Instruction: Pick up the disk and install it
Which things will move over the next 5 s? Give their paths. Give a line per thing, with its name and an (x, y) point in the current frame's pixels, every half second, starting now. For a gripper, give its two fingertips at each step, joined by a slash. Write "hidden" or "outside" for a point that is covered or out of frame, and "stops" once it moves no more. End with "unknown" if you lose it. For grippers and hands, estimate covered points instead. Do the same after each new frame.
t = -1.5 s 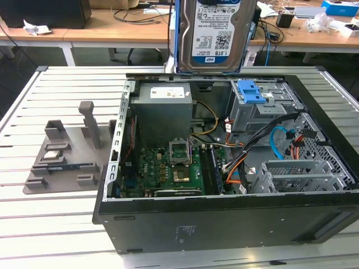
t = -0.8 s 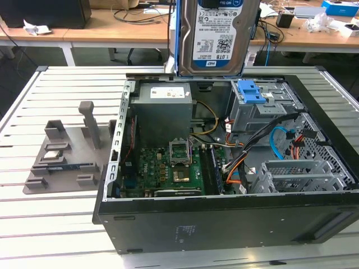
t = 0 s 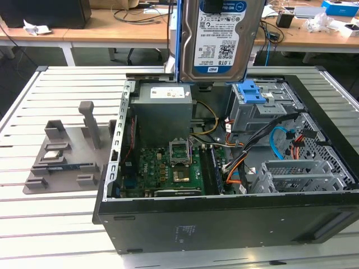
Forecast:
hard drive in blue caddy: (219, 31) (223, 37) (226, 43) (229, 49) (233, 55) (239, 60) (245, 65) (250, 71) (255, 76) (260, 80) (264, 83)
gripper: (208, 3)/(211, 10) (209, 7)/(213, 14) (210, 10)/(214, 18) (213, 18)/(218, 27) (215, 25)/(220, 35) (216, 34)/(221, 45) (228, 41)/(233, 52) (234, 49)/(240, 60) (239, 54)/(244, 65) (246, 59)/(252, 70) (250, 62)/(256, 74)

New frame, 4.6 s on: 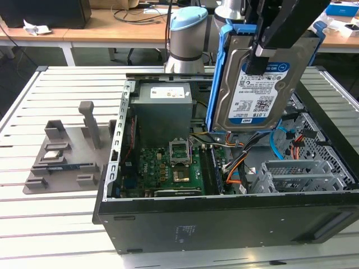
hard drive in blue caddy: (261, 81) (264, 84) (267, 86) (269, 89) (272, 92) (274, 97) (278, 101) (289, 105) (301, 107) (311, 109) (318, 111)
gripper: (247, 59)/(253, 71) (250, 63)/(257, 74) (253, 65)/(259, 77) (255, 69)/(262, 80) (257, 72)/(264, 84) (259, 77)/(265, 89) (263, 83)/(270, 95) (276, 88)/(284, 100) (290, 89)/(298, 102) (302, 90)/(311, 103) (307, 92)/(316, 105)

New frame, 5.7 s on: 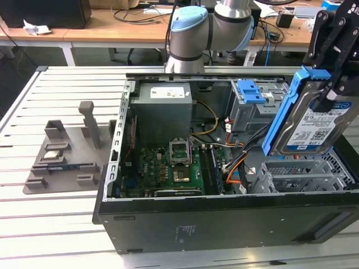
hard drive in blue caddy: (321, 114) (324, 117) (327, 120) (330, 124) (332, 125) (332, 125) (331, 126) (329, 127) (325, 131) (323, 133) (321, 136)
gripper: (310, 96)/(319, 108) (317, 103)/(326, 116) (322, 107)/(331, 120) (322, 107)/(332, 120) (322, 107)/(332, 120) (322, 107)/(332, 120) (322, 107)/(332, 120) (320, 110)/(330, 123) (317, 112)/(326, 125) (314, 114)/(323, 127) (312, 117)/(321, 130)

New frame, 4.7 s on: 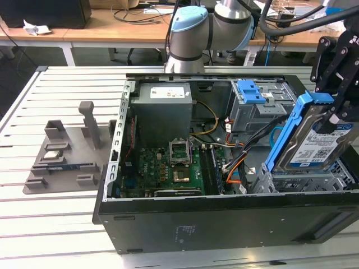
hard drive in blue caddy: (322, 134) (321, 137) (319, 139) (318, 141) (316, 144) (314, 146) (312, 150) (310, 152) (304, 161) (291, 182) (291, 182)
gripper: (313, 115)/(322, 128) (312, 118)/(321, 131) (310, 121)/(319, 134) (309, 123)/(317, 136) (307, 125)/(315, 138) (305, 128)/(313, 141) (302, 133)/(310, 146) (300, 136)/(308, 149) stops

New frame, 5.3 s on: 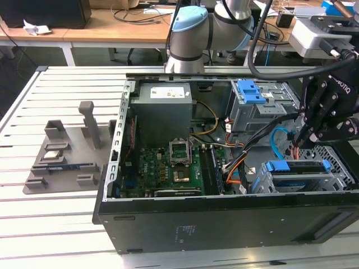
gripper: (301, 140)/(305, 147) (303, 143)/(303, 144) (303, 143)/(303, 144) (303, 144)/(304, 144) (315, 140)/(315, 140) (312, 130)/(312, 131) (312, 128)/(312, 129) (310, 127)/(310, 127) (309, 126)/(310, 129) (307, 123)/(313, 132) (308, 126)/(315, 135)

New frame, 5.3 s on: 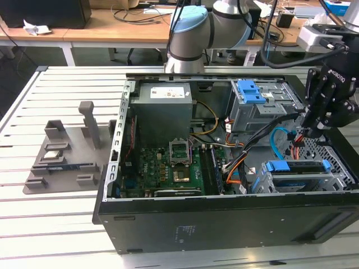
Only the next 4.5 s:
gripper: (307, 126)/(313, 135) (308, 130)/(314, 139) (308, 131)/(314, 139) (311, 134)/(312, 137) (310, 134)/(312, 137) (309, 138)/(311, 140) (314, 148)/(316, 151) (312, 153)/(314, 156) (310, 156)/(312, 159) (310, 157)/(311, 160)

